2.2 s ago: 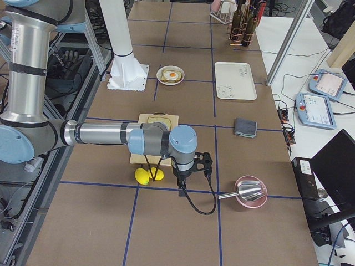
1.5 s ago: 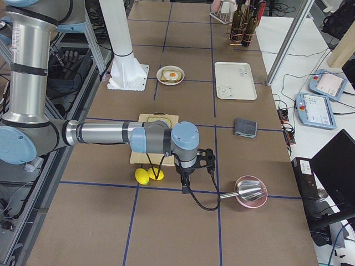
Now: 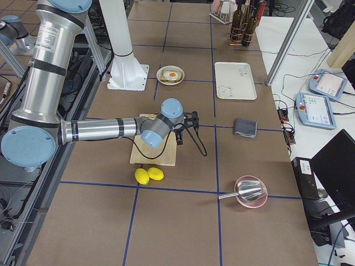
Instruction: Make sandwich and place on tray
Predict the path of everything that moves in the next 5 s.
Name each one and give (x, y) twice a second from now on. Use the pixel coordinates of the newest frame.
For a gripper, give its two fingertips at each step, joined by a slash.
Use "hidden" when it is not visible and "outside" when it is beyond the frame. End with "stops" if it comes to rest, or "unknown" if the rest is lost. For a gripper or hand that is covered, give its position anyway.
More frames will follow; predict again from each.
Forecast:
plain bread slice: (159, 124) (159, 124) (159, 124) (159, 124) (159, 124) (159, 124) (159, 124) (162, 118) (166, 107) (171, 97) (172, 88)
robot's right gripper: (180, 126)/(181, 141) (167, 122)/(168, 136) (162, 123)/(163, 133) (160, 127)/(160, 135) (159, 128)/(159, 135) (159, 129)/(159, 134) (158, 132)/(158, 133) (158, 130)/(158, 131) (159, 122)/(159, 123) (168, 104)/(168, 104) (176, 84)/(176, 85)

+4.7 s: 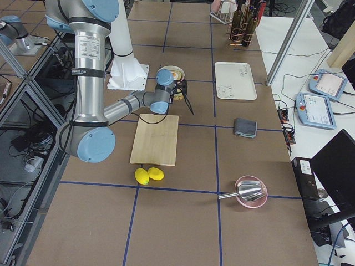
plain bread slice: (172, 93) (172, 85) (171, 78) (171, 72) stops
robot's left gripper: outside outside outside outside outside outside outside outside outside outside (205, 6)/(201, 9)
robot's right gripper: (172, 96)/(172, 97) (174, 77)/(174, 78) (171, 75)/(171, 76) (170, 76)/(170, 76) (172, 73)/(172, 81) (184, 77)/(184, 89) (196, 92)/(200, 104) (201, 121)/(208, 134) (188, 154)/(196, 171) (180, 167)/(185, 185) (179, 167)/(184, 186)

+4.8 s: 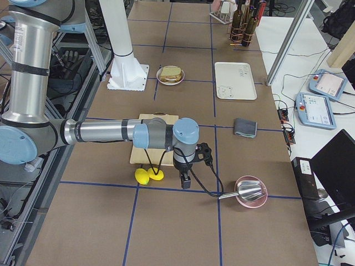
plain bread slice: (171, 72) (171, 72) (171, 72) (171, 72) (171, 72) (171, 72) (171, 72) (171, 72) (178, 70) (192, 67) (206, 63)
round white plate: (170, 75) (170, 75) (170, 75) (170, 75) (170, 75) (170, 75) (170, 75) (170, 75) (178, 74) (192, 70) (206, 67)
bread slice with fried egg: (171, 76) (171, 76) (171, 76) (171, 76) (171, 76) (171, 76) (171, 76) (171, 76) (178, 74) (192, 71) (206, 67)
robot's left gripper: (206, 1)/(201, 4) (202, 17)/(198, 19) (192, 33)/(190, 35) (182, 49)/(181, 51) (177, 61)/(176, 64) (173, 66)/(173, 69) (172, 68)/(172, 70) (172, 70)/(171, 70) (172, 68)/(172, 68) (184, 61)/(184, 62) (203, 59)/(203, 59)

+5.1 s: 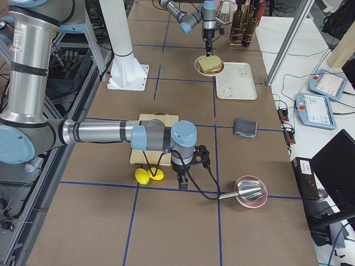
plain bread slice: (210, 63) (220, 66) (230, 70) (236, 73) stops
round white plate: (209, 66) (220, 69) (230, 73) (235, 75) stops
bread slice with fried egg: (210, 66) (220, 70) (230, 73) (235, 76) stops
robot's left gripper: (207, 59)/(208, 60) (225, 62)/(225, 63) (230, 66)/(230, 66) (232, 67)/(232, 68) (232, 65)/(234, 68) (230, 57)/(231, 60) (221, 36)/(219, 39) (215, 15)/(211, 19) (208, 4)/(203, 8) outside/(194, 4) outside/(189, 2)

